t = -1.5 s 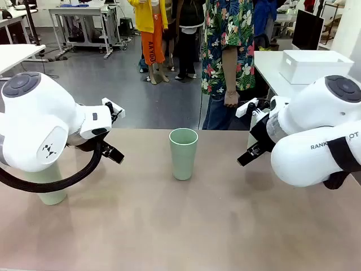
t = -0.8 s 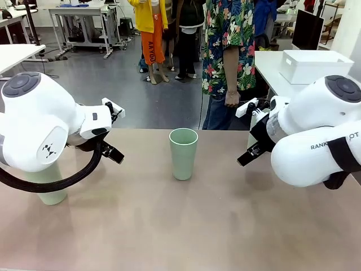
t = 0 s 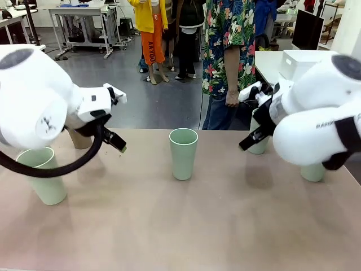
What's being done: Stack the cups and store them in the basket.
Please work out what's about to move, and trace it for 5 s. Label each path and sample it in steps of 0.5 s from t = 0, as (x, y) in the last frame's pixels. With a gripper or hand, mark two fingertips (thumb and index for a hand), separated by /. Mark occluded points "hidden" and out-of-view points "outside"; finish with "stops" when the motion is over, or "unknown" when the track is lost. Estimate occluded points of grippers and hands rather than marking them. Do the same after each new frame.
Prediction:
hand on the left: (239, 104)/(235, 106) (239, 105)/(235, 106) (239, 105)/(235, 107) (239, 105)/(235, 107) (239, 106)/(235, 107) (239, 105)/(236, 107) (239, 105)/(235, 107) (234, 104)/(231, 105) (229, 102)/(225, 104) (223, 100)/(220, 102) (202, 105)/(198, 106)
robot's left gripper: (123, 151)/(105, 139) (99, 127)/(88, 114) (32, 113)/(40, 100) (8, 111)/(21, 98) (19, 112)/(31, 98) stops
robot's right gripper: (260, 135)/(240, 148) (284, 102)/(267, 113) (337, 103)/(328, 117) (354, 114)/(350, 127) (360, 110)/(357, 121) stops

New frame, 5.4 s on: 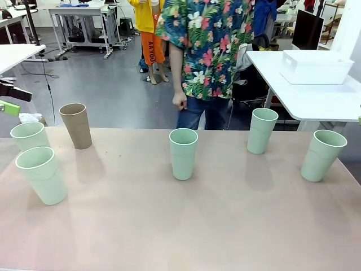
hand on the left: (186, 108)/(181, 110) (163, 116)/(159, 117) (155, 116)/(151, 117) (154, 117)/(150, 118) (155, 119)/(150, 120) (154, 119)/(150, 120) (155, 117)/(151, 119) (159, 117)/(155, 118) stops
hand on the right: outside (214, 106)/(216, 108) (211, 113)/(213, 115) (212, 114)/(214, 116) (215, 114)/(217, 115) (215, 112)/(217, 114) (212, 112)/(214, 114) (215, 115)/(218, 117) stops
robot's left gripper: (19, 112)/(31, 98) (19, 112)/(31, 98) (19, 112)/(31, 98) (19, 112)/(31, 98) (19, 112)/(31, 98) (19, 112)/(31, 98) (19, 112)/(31, 98) (9, 106)/(23, 94) outside/(6, 103) outside outside/(1, 122)
robot's right gripper: (360, 111)/(359, 121) (360, 111)/(359, 121) (360, 111)/(359, 121) (360, 111)/(359, 121) (360, 111)/(359, 122) (360, 111)/(359, 122) (360, 111)/(359, 122) outside outside outside (358, 135)/outside

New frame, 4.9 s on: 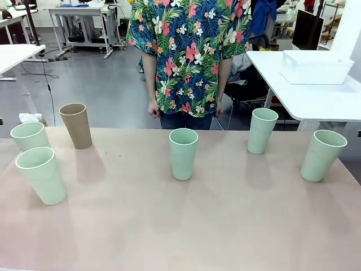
robot's left gripper: outside/(1, 122) outside outside/(4, 129) outside/(7, 131) (2, 149)/(14, 134) (10, 153)/(21, 138) (21, 157)/(31, 142) (25, 156)/(34, 141) (28, 156)/(37, 141) (29, 157)/(38, 142) (31, 160)/(43, 144)
robot's right gripper: (358, 135)/outside (358, 135)/outside (340, 150)/(352, 163) (333, 151)/(343, 165) (331, 150)/(339, 163) (330, 151)/(339, 164) (329, 152)/(337, 165) (324, 152)/(330, 164) (319, 152)/(326, 164) (315, 153)/(323, 165) (312, 153)/(319, 166)

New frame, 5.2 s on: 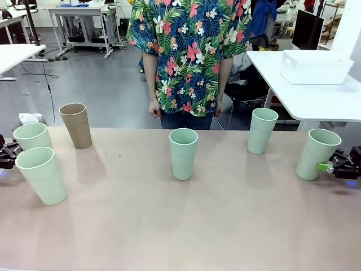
green cup: (37, 148) (38, 150) (40, 151) (41, 152) (41, 152) (41, 152) (41, 152) (41, 152) (38, 149) (28, 134) (13, 106)
green cup: (317, 154) (316, 154) (316, 154) (312, 153) (312, 153) (312, 153) (312, 153) (312, 153) (313, 151) (318, 138) (314, 117)
robot's left gripper: (32, 160)/(44, 145) (35, 161)/(47, 146) (41, 163)/(53, 147) (44, 164)/(56, 148) (44, 164)/(56, 148) (44, 165)/(56, 149) (48, 162)/(56, 150) (45, 163)/(56, 148) (45, 163)/(56, 149) (39, 154)/(49, 140) (16, 117)/(26, 102)
robot's right gripper: (309, 154)/(316, 166) (304, 154)/(311, 166) (302, 153)/(309, 165) (299, 152)/(306, 164) (298, 152)/(305, 164) (299, 149)/(306, 161) (298, 150)/(302, 157) (299, 149)/(305, 159) (299, 149)/(305, 159) (302, 141)/(307, 151) (303, 112)/(307, 121)

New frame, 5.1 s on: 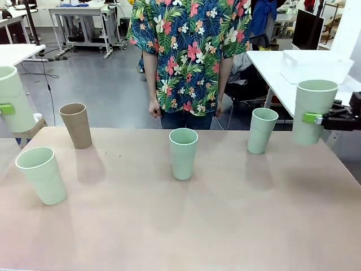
green cup: (10, 99) (31, 96) (47, 108) (54, 114) (55, 116) stops
green cup: (312, 112) (301, 108) (293, 111) (290, 115) stops
hand on the left: (161, 116)/(156, 118) (160, 116)/(156, 118) (160, 117)/(156, 118) (160, 117)/(155, 119) (146, 114)/(139, 114) (100, 102)/(86, 99) (140, 112)/(134, 114) (105, 114)/(95, 112) (95, 103)/(73, 104) (96, 112)/(69, 108) (90, 117)/(65, 112)
hand on the right: (215, 116)/(218, 117) (215, 116)/(218, 117) (215, 116)/(218, 117) (215, 116)/(217, 117) (225, 114)/(229, 116) (258, 109)/(269, 112) (224, 110)/(230, 116) (256, 112)/(267, 114) (256, 111)/(275, 112) (247, 117)/(273, 117) (247, 118)/(274, 117)
robot's left gripper: (14, 111)/(25, 96) (36, 105)/(47, 89) (57, 123)/(69, 105) (62, 128)/(74, 111) (63, 129)/(76, 112) stops
robot's right gripper: (298, 108)/(302, 117) (286, 103)/(287, 111) (278, 106)/(281, 114) (276, 110)/(279, 117) stops

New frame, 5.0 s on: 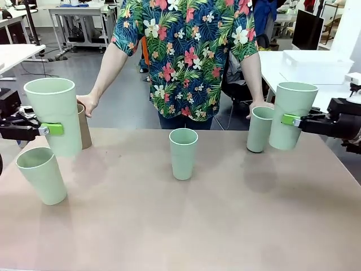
brown cup: (77, 126) (61, 57) (49, 29) (48, 53) (47, 76) (49, 83) (50, 90) (51, 94) stops
green cup: (261, 129) (283, 56) (297, 35) (298, 63) (299, 90) (298, 92) (297, 94) stops
green cup: (43, 175) (43, 175) (43, 175) (43, 175) (43, 175) (43, 175) (43, 175) (43, 175) (52, 154) (73, 100) (94, 46)
green cup: (183, 154) (183, 154) (183, 154) (183, 154) (183, 154) (183, 154) (183, 154) (183, 154) (196, 131) (228, 76) (259, 20)
hand on the left: (90, 117)/(65, 112) (78, 54)/(46, 46) (73, 25)/(27, 12) (75, 43)/(18, 21) (77, 62)/(10, 31) (87, 83)/(43, 61) (98, 105)/(77, 91) (82, 128)/(65, 122) (59, 125)/(23, 122) (83, 74)/(43, 70) (106, 23)/(62, 17)
hand on the right: (247, 118)/(274, 117) (267, 45)/(301, 47) (278, 24)/(318, 31) (277, 49)/(319, 63) (276, 74)/(320, 95) (244, 90)/(272, 104) (212, 106)/(224, 113) (184, 120)/(198, 131) (183, 107)/(216, 126) (215, 55)/(247, 68) (246, 3)/(279, 11)

